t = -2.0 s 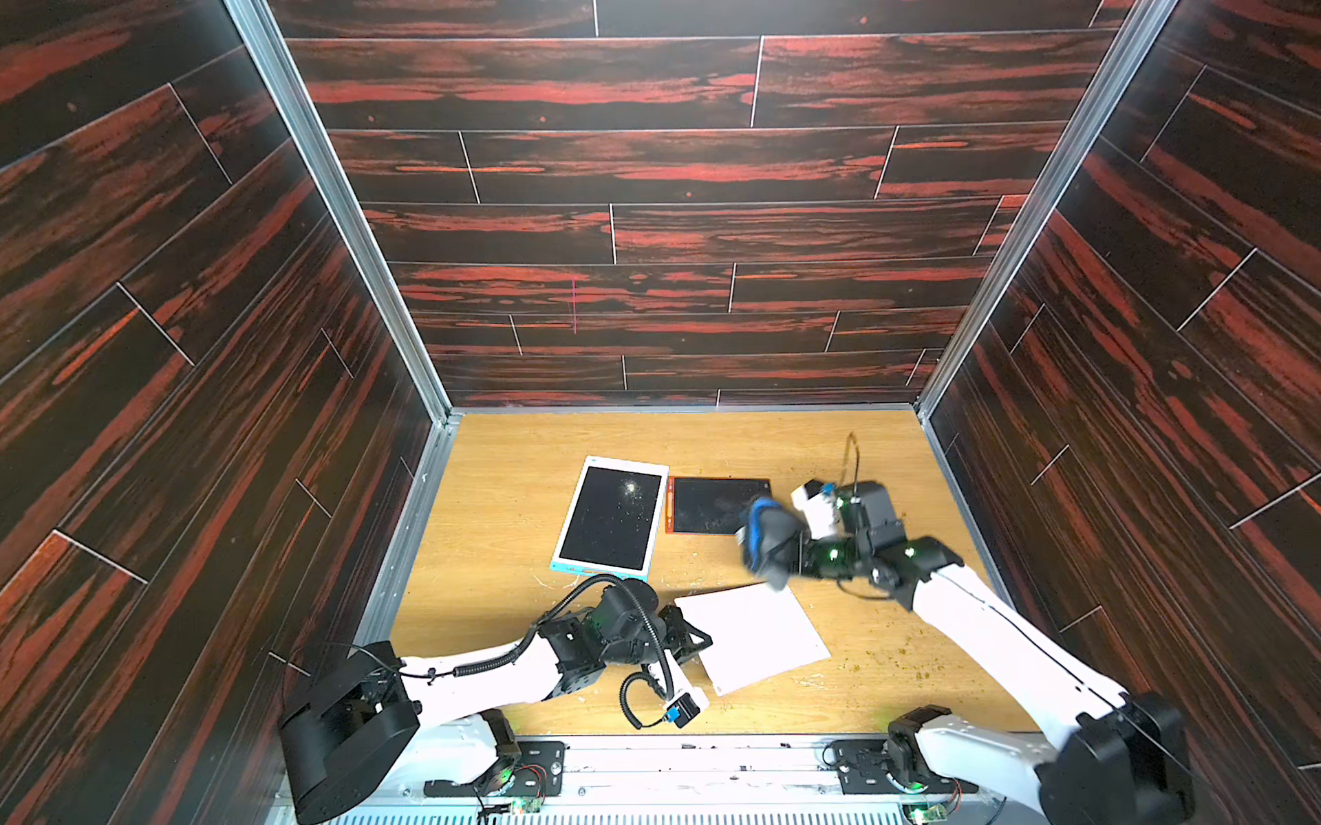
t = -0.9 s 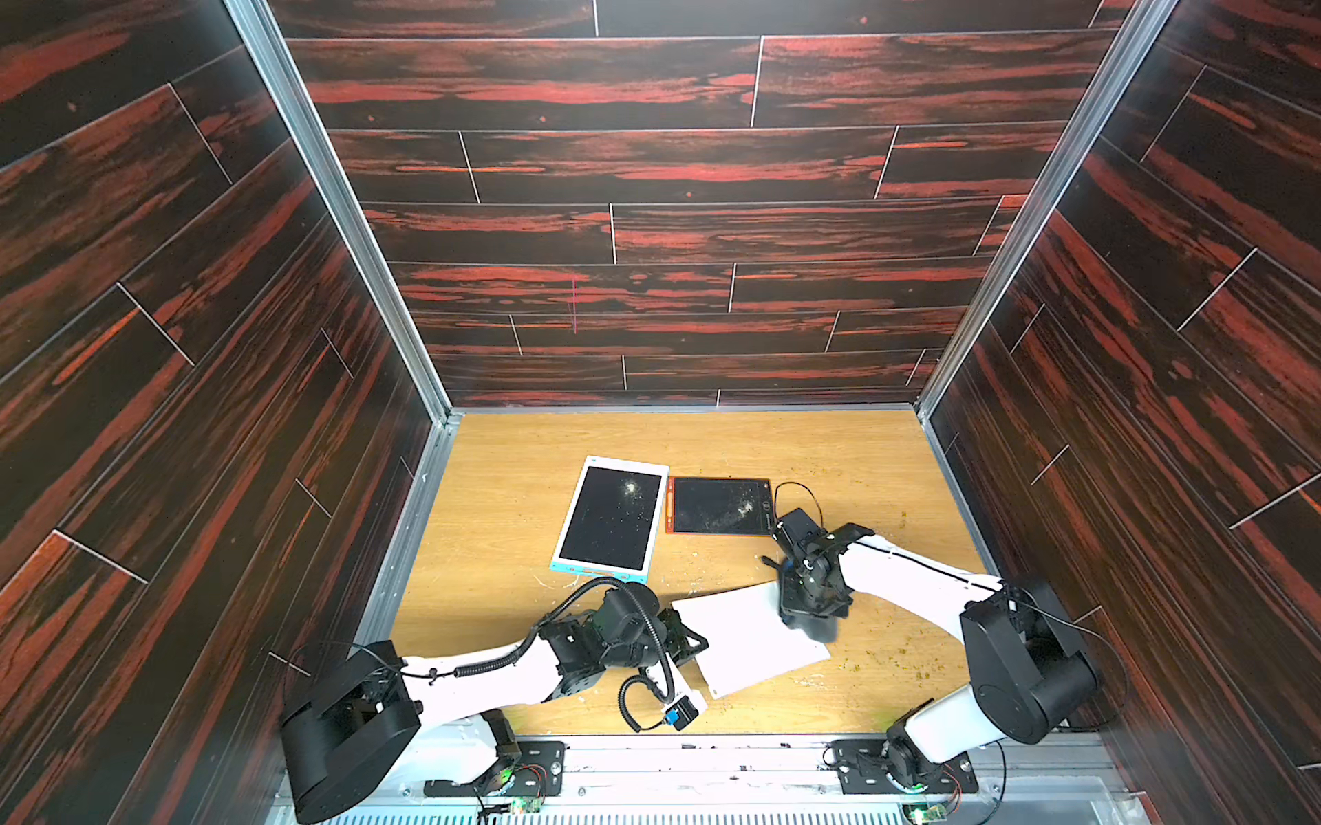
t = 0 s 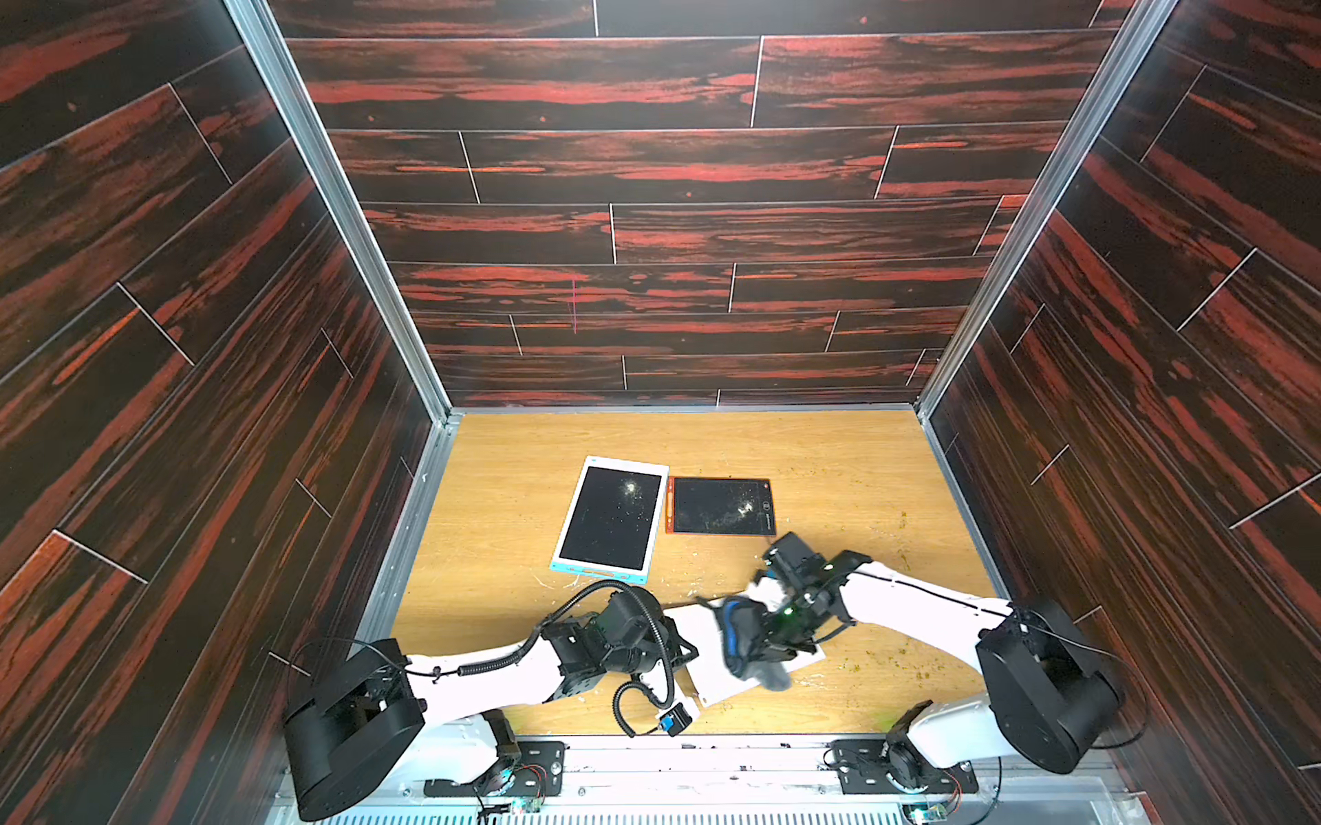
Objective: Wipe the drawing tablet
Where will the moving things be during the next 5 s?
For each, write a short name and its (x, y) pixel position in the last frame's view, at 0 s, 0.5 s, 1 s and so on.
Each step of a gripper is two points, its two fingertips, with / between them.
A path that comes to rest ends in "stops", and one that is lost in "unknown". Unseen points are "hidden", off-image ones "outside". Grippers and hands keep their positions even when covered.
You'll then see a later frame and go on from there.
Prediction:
white drawing tablet: (743, 646) (745, 641) (746, 638) (747, 637) (747, 637) (744, 633) (744, 582) (750, 464) (745, 410) (739, 417) (720, 427)
grey and blue cloth: (751, 643) (782, 630) (741, 615) (770, 600) (727, 636) (772, 620) (831, 555) (862, 525) (865, 532) (861, 536) (859, 542)
robot's left gripper: (696, 652)/(693, 654) (701, 647)/(698, 649) (703, 645)/(700, 647) (701, 645)/(698, 647) (699, 646)/(696, 648) (695, 647)/(693, 649) (702, 615)/(700, 619) (712, 450)/(715, 454) (709, 374)/(712, 374) (706, 407)/(708, 406) (683, 426)/(685, 424)
robot's right gripper: (748, 661)/(751, 661) (794, 641)/(798, 641) (698, 636)/(701, 636) (777, 611)/(780, 612) (713, 658)/(716, 657) (775, 639)/(778, 641) (817, 557)/(821, 558) (869, 531)/(873, 533) (864, 541)/(867, 543) (862, 546)/(865, 548) (859, 555)/(862, 556)

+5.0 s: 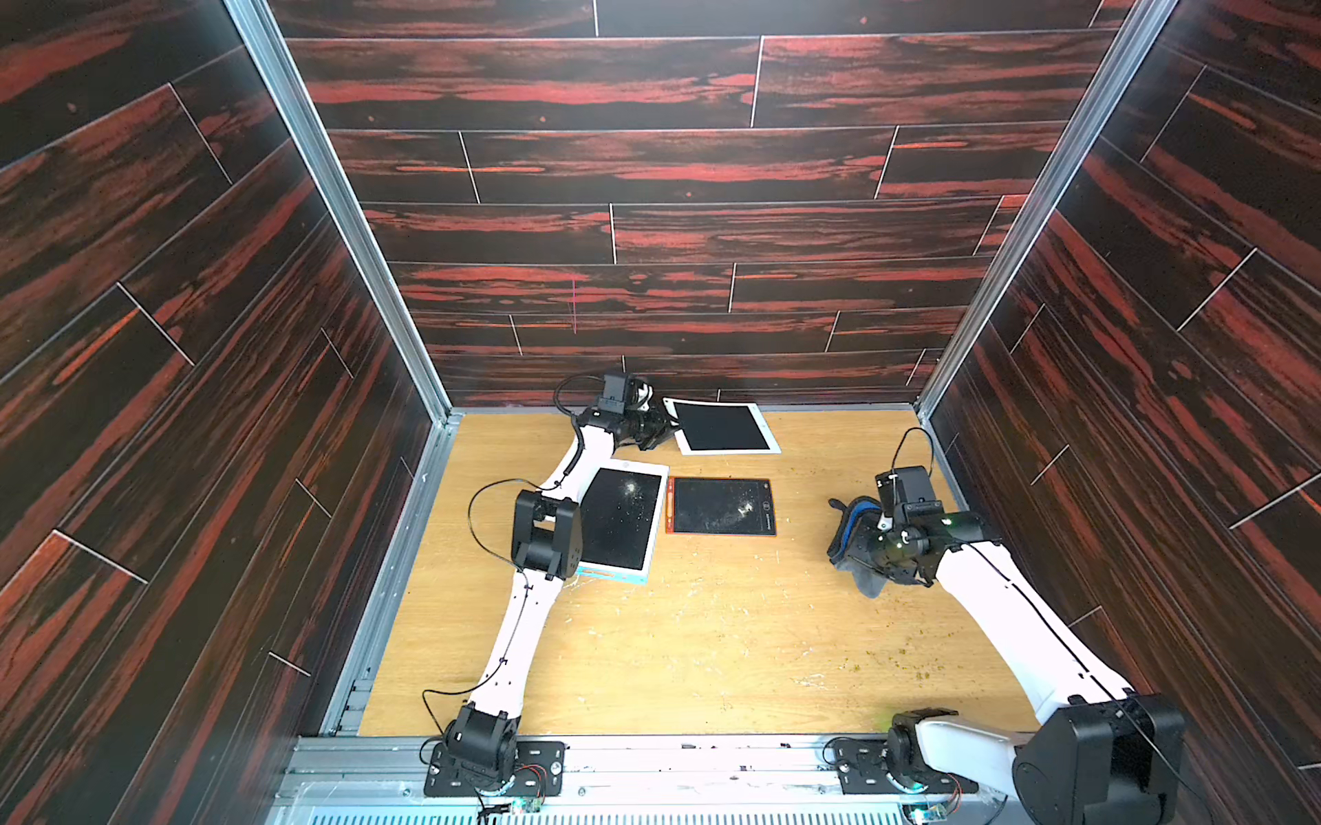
grey and blue cloth: (859, 542) (855, 544) (852, 546) (849, 547) (846, 549) (832, 522) (822, 509) (855, 509) (848, 528) stops
robot's left gripper: (683, 426)/(685, 424) (682, 439)/(683, 437) (680, 453)/(682, 451) (668, 445)/(681, 437) (653, 449)/(683, 432) (653, 489)/(690, 473) (667, 500)/(702, 480) (668, 508)/(706, 493) stops
robot's right gripper: (859, 555)/(862, 556) (855, 554)/(858, 556) (853, 557)/(856, 558) (854, 558)/(857, 560) (848, 558)/(851, 560) (831, 530)/(834, 532) (819, 516)/(822, 518) (842, 505)/(860, 514) (793, 509)/(835, 523) (847, 491)/(897, 513) (788, 503)/(789, 503)

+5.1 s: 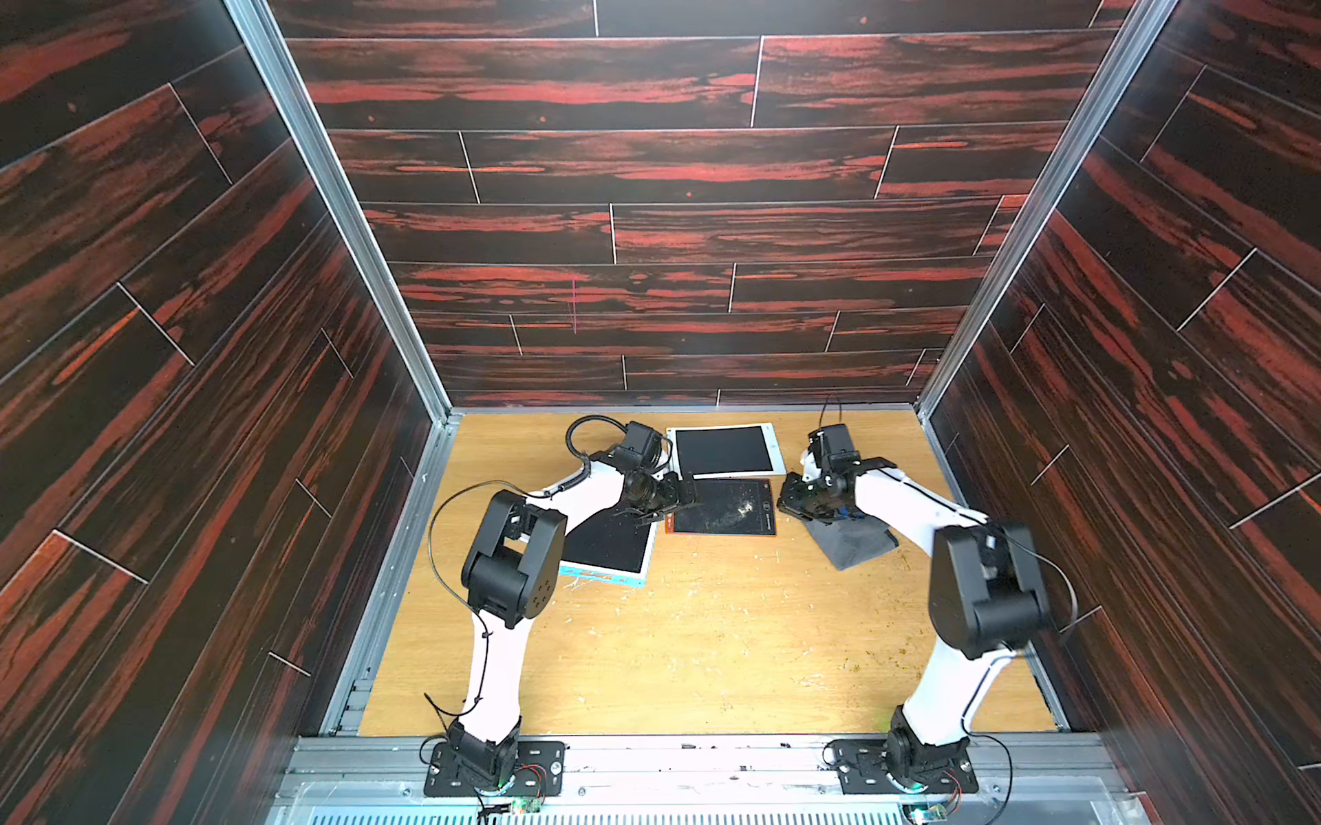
black tablet with red edge: (720, 505) (720, 505) (719, 505) (718, 514) (718, 542) (725, 571) (733, 594) stops
grey and blue cloth: (848, 528) (848, 530) (848, 530) (848, 530) (848, 529) (848, 528) (848, 528) (848, 528) (844, 526) (840, 516) (772, 528)
robot's left gripper: (664, 515)/(702, 500) (660, 513)/(700, 501) (664, 511)/(703, 499) (663, 519)/(701, 506) (663, 544)/(702, 532) (665, 580)/(707, 572) (663, 592)/(710, 589) (643, 536)/(689, 533) (647, 545)/(689, 538) (641, 557)/(683, 548) (633, 574)/(676, 566)
robot's right gripper: (782, 506)/(783, 507) (769, 507)/(785, 515) (753, 503)/(774, 515) (753, 513)/(772, 524) (754, 548)/(775, 559) (760, 583)/(783, 593) (778, 574)/(806, 583) (847, 508)/(874, 522) (833, 529)/(857, 542) (845, 513)/(847, 514) (780, 524)/(783, 524)

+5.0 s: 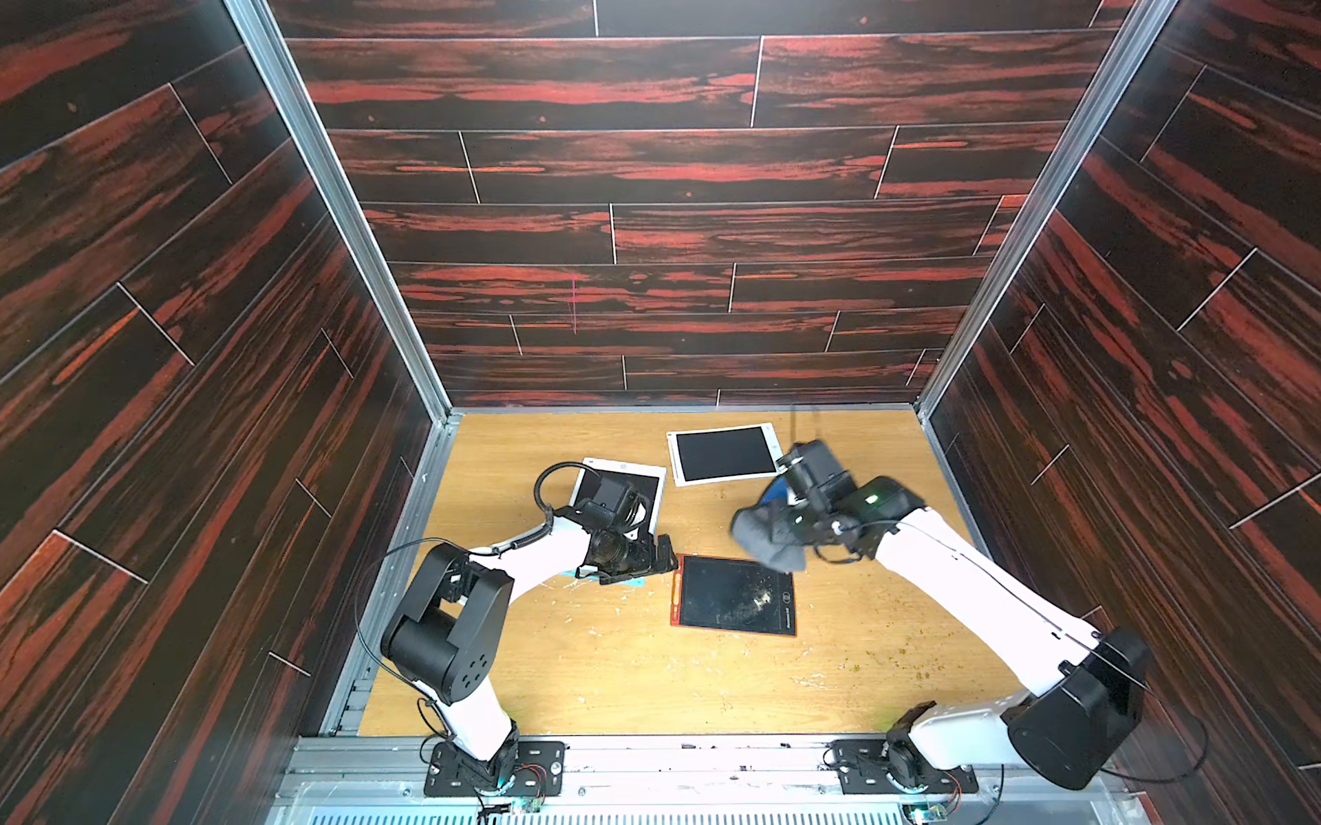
grey and blue cloth: (772, 528) (720, 575) (693, 598) (699, 604) (724, 602) (727, 602) (727, 602) (757, 596) (822, 613) (890, 542) (871, 518)
robot's left gripper: (633, 574)/(676, 566) (607, 562)/(653, 554) (602, 566)/(649, 559) (603, 560)/(650, 556) (630, 565)/(676, 571) (635, 575)/(675, 587) (637, 572)/(676, 587) (636, 570)/(675, 586) (641, 569)/(680, 586) (641, 556)/(683, 573) (640, 550)/(684, 565)
robot's right gripper: (780, 524)/(783, 524) (698, 585)/(701, 584) (695, 610)/(698, 610) (709, 613)/(712, 613) (736, 610)/(739, 610) (738, 609)/(741, 609) (738, 609)/(741, 609) (769, 602)/(771, 602) (828, 614)/(831, 615) (907, 540)/(911, 541) (895, 524)/(897, 524)

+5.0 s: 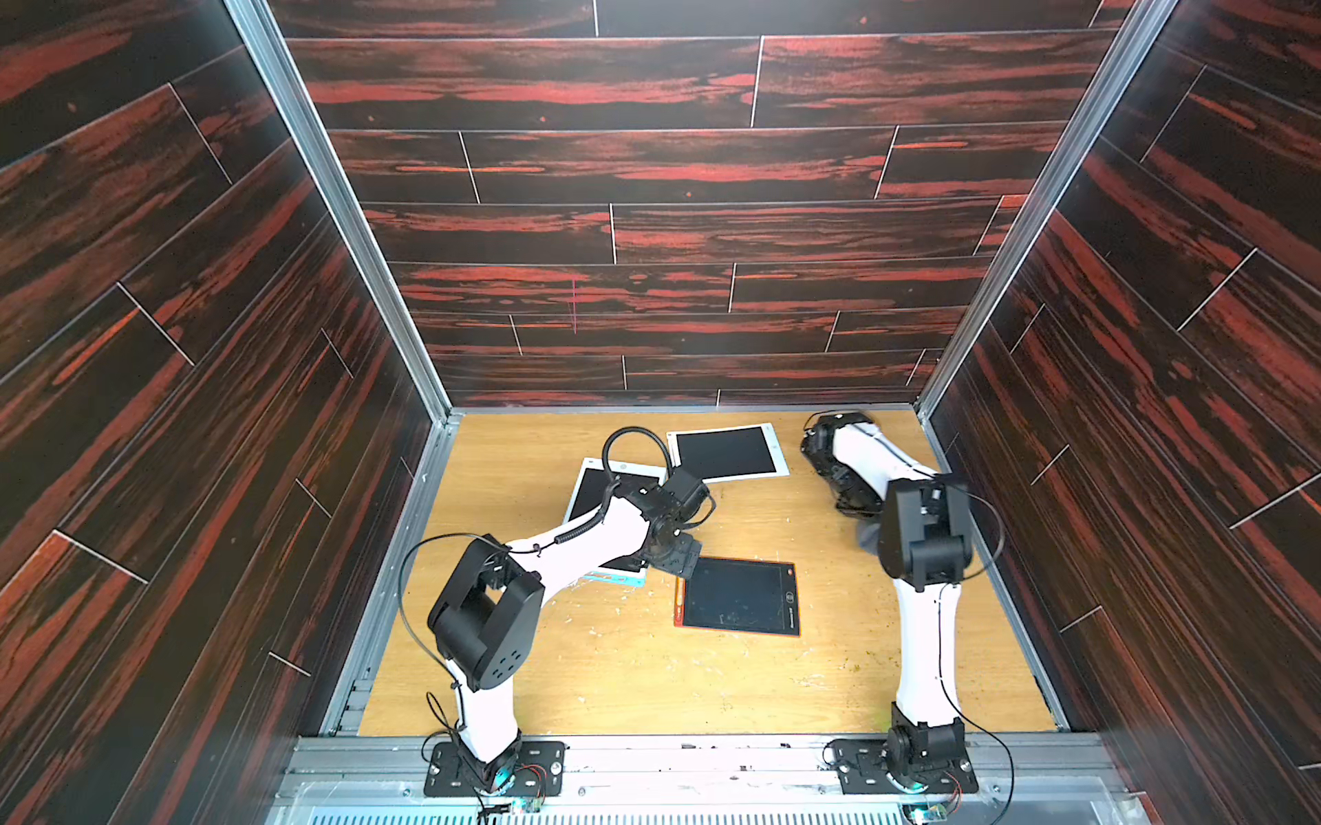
grey and blue cloth: (871, 518) (850, 518) (846, 507) (851, 500) (846, 502) (844, 502) (829, 491) (778, 529) (726, 597) stops
robot's left gripper: (640, 550)/(684, 565) (639, 551)/(683, 565) (639, 551)/(683, 564) (640, 550)/(684, 563) (641, 551)/(684, 565) (640, 551)/(684, 565) (639, 552)/(683, 566) (633, 561)/(675, 576) (638, 580)/(677, 596) stops
robot's right gripper: (895, 524)/(897, 524) (839, 518)/(844, 519) (827, 487)/(847, 498) (830, 467)/(873, 493) (831, 490)/(871, 518) (824, 501)/(863, 528) (851, 511)/(854, 512) (780, 547)/(783, 548) (749, 606)/(752, 607) (730, 614)/(733, 613) (772, 610)/(775, 610)

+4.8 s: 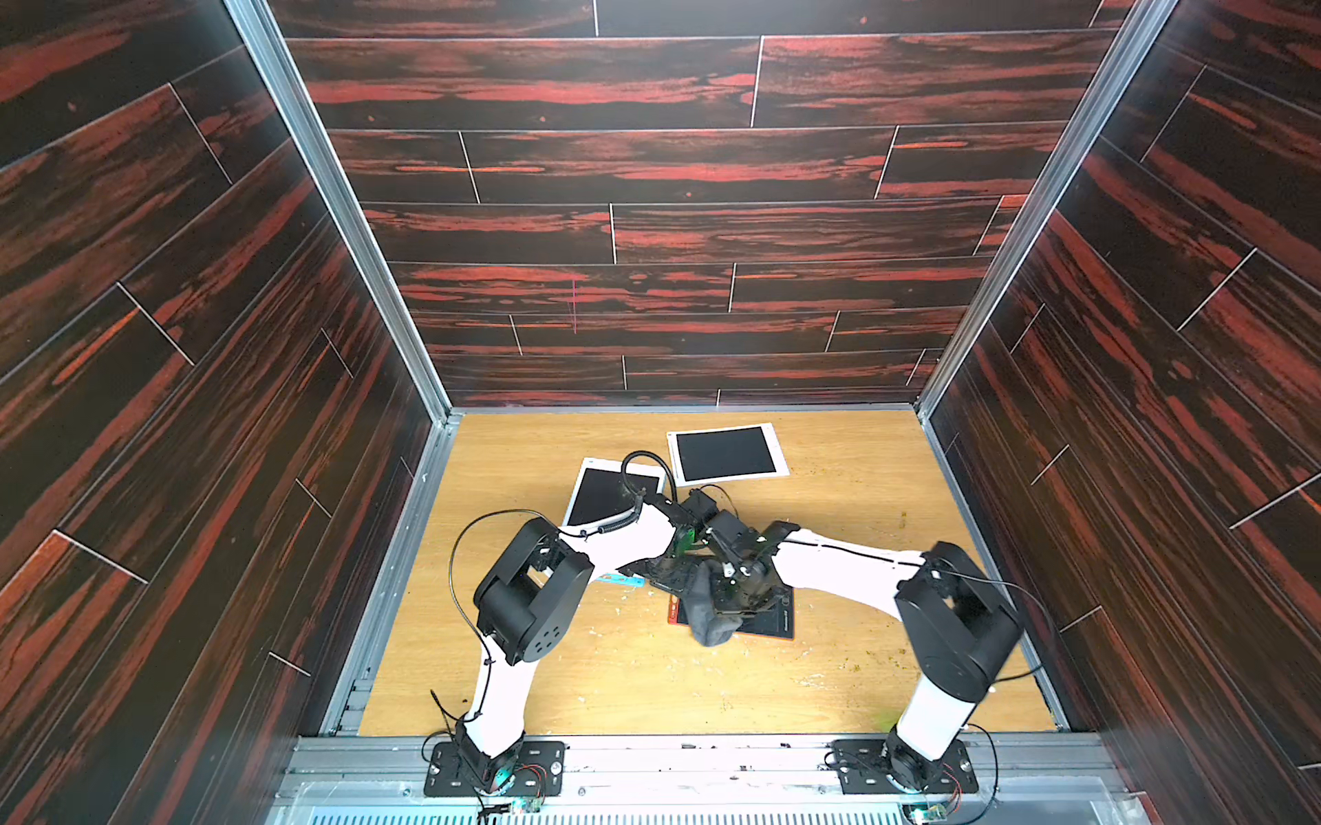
grey and blue cloth: (710, 602) (731, 598) (753, 594) (769, 597) (777, 609) (768, 623) (739, 594) (791, 563) (833, 544) (835, 524) (856, 529)
robot's left gripper: (636, 574)/(675, 590) (642, 577)/(681, 595) (638, 577)/(678, 594) (641, 579)/(681, 596) (641, 580)/(681, 597) (641, 580)/(681, 597) (641, 580)/(681, 597) (640, 580)/(681, 597) (634, 568)/(677, 583) (647, 553)/(692, 561) (652, 558)/(696, 565)
robot's right gripper: (728, 612)/(731, 612) (771, 608)/(775, 609) (746, 610)/(749, 610) (742, 606)/(745, 607) (769, 613)/(772, 614) (792, 642)/(796, 643) (711, 597)/(714, 598) (804, 580)/(807, 582) (894, 512)/(901, 518) (851, 487)/(898, 510) (894, 474)/(948, 501)

